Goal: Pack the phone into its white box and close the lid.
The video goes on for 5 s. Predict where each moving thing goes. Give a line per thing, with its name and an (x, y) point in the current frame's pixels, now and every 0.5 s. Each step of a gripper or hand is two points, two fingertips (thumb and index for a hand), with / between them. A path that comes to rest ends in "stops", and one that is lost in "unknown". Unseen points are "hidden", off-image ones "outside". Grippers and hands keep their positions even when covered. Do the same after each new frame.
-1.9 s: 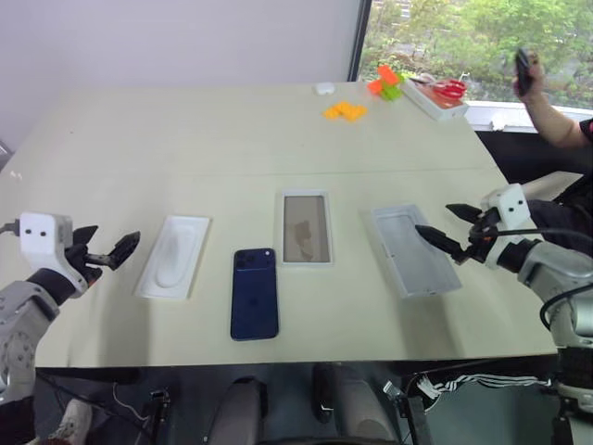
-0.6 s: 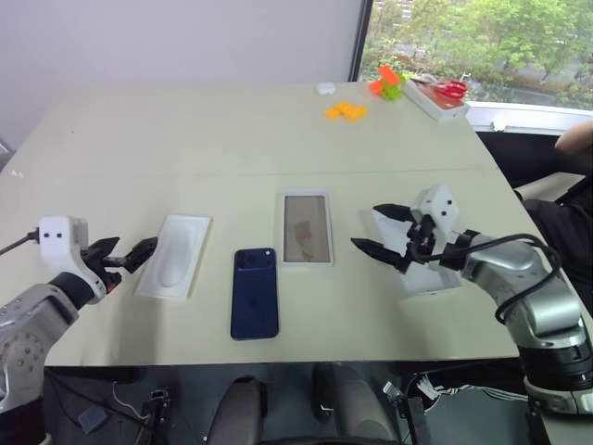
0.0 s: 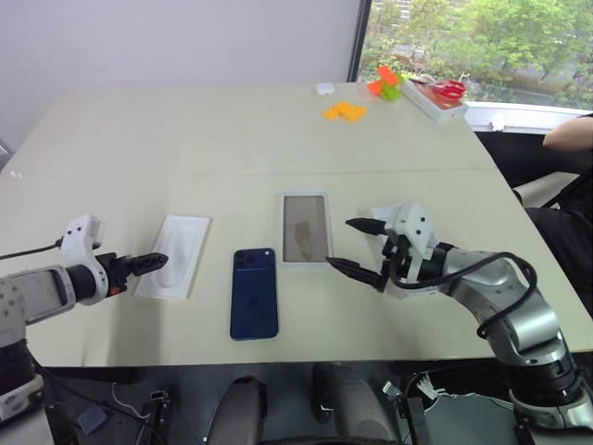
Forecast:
white molded tray insert: (173, 257) (176, 254) (206, 231) (307, 206) (307, 221) (314, 224) (313, 225) stops
left gripper: (156, 263)/(169, 258) (158, 273)/(161, 269) (188, 248)/(191, 245) (289, 230)/(292, 221) (294, 238)/(296, 237) (301, 241)/(304, 239) (271, 241)/(281, 249) (240, 241)/(258, 259) (221, 250)/(242, 278) (227, 260)/(247, 290) (227, 259)/(247, 289)
right gripper: (346, 222)/(325, 259) (337, 226)/(318, 263) (338, 233)/(321, 273) (381, 214)/(359, 249) (381, 217)/(360, 253) (380, 222)/(360, 257) (356, 224)/(344, 248) (333, 227)/(327, 240) (315, 234)/(314, 237) (314, 230)/(313, 234) (312, 228)/(311, 232)

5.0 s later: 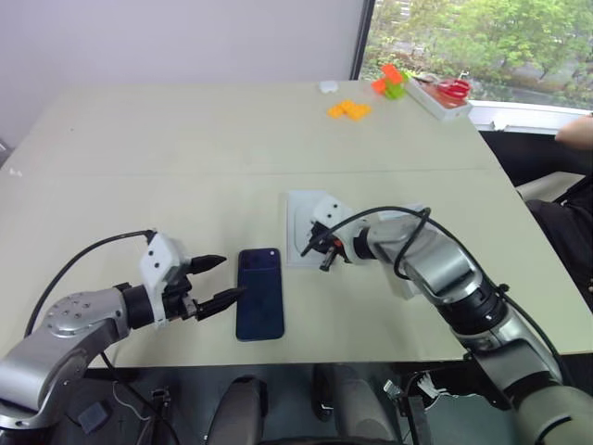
dark blue phone: (260, 294) (260, 294) (260, 294) (260, 294) (260, 293) (257, 294) (256, 293) (258, 286) (238, 261) (263, 232) (293, 228)
left gripper: (227, 259)/(247, 289) (186, 236)/(211, 252) (196, 290)/(217, 295) (220, 300)/(234, 298) (243, 300)/(255, 296) (254, 300)/(271, 296) (255, 300)/(264, 296) (257, 296)/(259, 291) (233, 273)/(235, 269) (257, 244)/(258, 240) (286, 236)/(287, 231)
right gripper: (312, 228)/(311, 232) (295, 222)/(295, 226) (292, 271)/(292, 274) (290, 282)/(290, 285) (282, 284)/(282, 287) (278, 284)/(278, 287) (276, 284)/(276, 286) (278, 283)/(278, 286) (291, 270)/(291, 273) (329, 256)/(329, 259) (341, 261)/(341, 263)

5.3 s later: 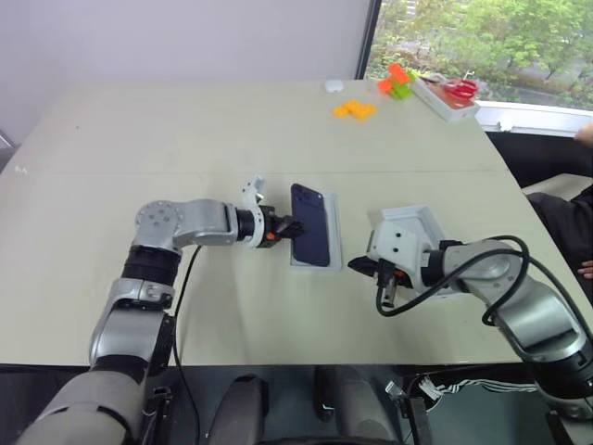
dark blue phone: (310, 225) (315, 225) (315, 227) (314, 229) (317, 230) (319, 230) (317, 231) (318, 237) (324, 251) (329, 262) (329, 262)
white box base: (315, 230) (315, 230) (315, 230) (315, 230) (318, 231) (320, 232) (318, 233) (318, 239) (324, 253) (329, 264) (329, 264)
left gripper: (304, 232)/(305, 226) (308, 230)/(309, 225) (308, 232)/(321, 218) (284, 222)/(306, 209) (238, 207)/(266, 206) (229, 211)/(249, 216) (273, 239)/(275, 241) (291, 255)/(293, 258) (297, 270)/(298, 273) (302, 281)/(303, 284) (296, 279)/(297, 282)
right gripper: (348, 263)/(348, 266) (350, 263)/(350, 266) (351, 263)/(351, 265) (350, 262)/(350, 264) (353, 251)/(353, 254) (357, 243)/(357, 246) (353, 245)/(352, 248) (346, 254)/(346, 258) (353, 269)/(352, 272) (359, 281)/(359, 285) (372, 271)/(370, 274)
human hand: (583, 263)/(578, 271) outside (590, 273)/(587, 280) (590, 273)/(587, 280) outside outside outside (591, 274)/(587, 282) (591, 274)/(587, 282) (591, 274)/(587, 282) outside

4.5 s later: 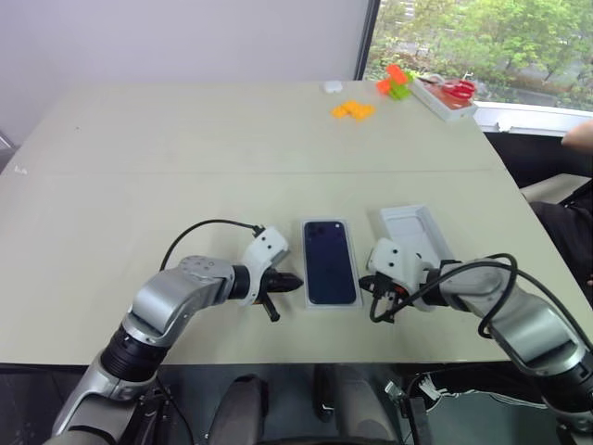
white box lid with phone picture: (424, 252) (424, 251) (423, 251) (390, 246) (305, 237) (265, 243) (287, 248) (313, 257) (315, 259) stops
left gripper: (302, 281)/(303, 284) (296, 279)/(297, 282) (290, 278)/(291, 281) (276, 266)/(276, 269) (244, 239)/(245, 242) (236, 225)/(237, 228) (273, 233)/(274, 236) (310, 243)/(311, 246) (294, 252)/(295, 254) (278, 261)/(279, 263) (292, 264)/(293, 267)
right gripper: (359, 281)/(359, 285) (372, 271)/(370, 274) (385, 261)/(381, 263) (362, 247)/(359, 250) (289, 229)/(286, 231) (262, 223)/(258, 226) (322, 223)/(306, 228) (375, 222)/(350, 230) (364, 234)/(351, 240) (353, 247)/(352, 249) (350, 251)/(349, 253)

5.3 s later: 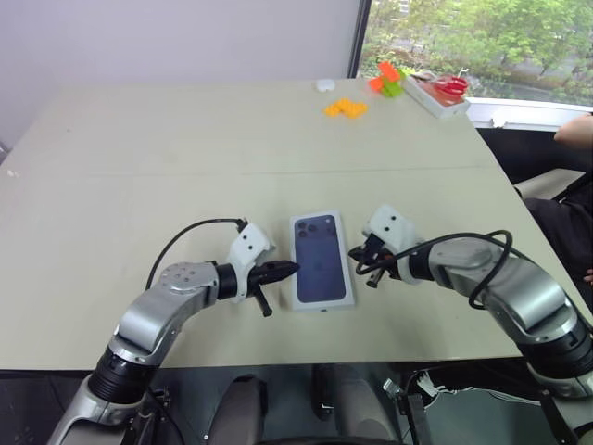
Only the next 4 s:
left gripper: (298, 265)/(299, 268) (270, 255)/(271, 258) (293, 263)/(294, 266) (297, 261)/(298, 263) (298, 261)/(299, 263) (283, 222)/(284, 225) (310, 223)/(311, 226) (248, 222)/(250, 225) (167, 221)/(169, 223)
right gripper: (349, 252)/(348, 255) (351, 250)/(350, 253) (350, 250)/(350, 253) (355, 248)/(354, 251) (355, 250)/(355, 253) (381, 241)/(381, 244) (345, 291)/(345, 295) (374, 259)/(374, 263) (414, 220)/(414, 222)

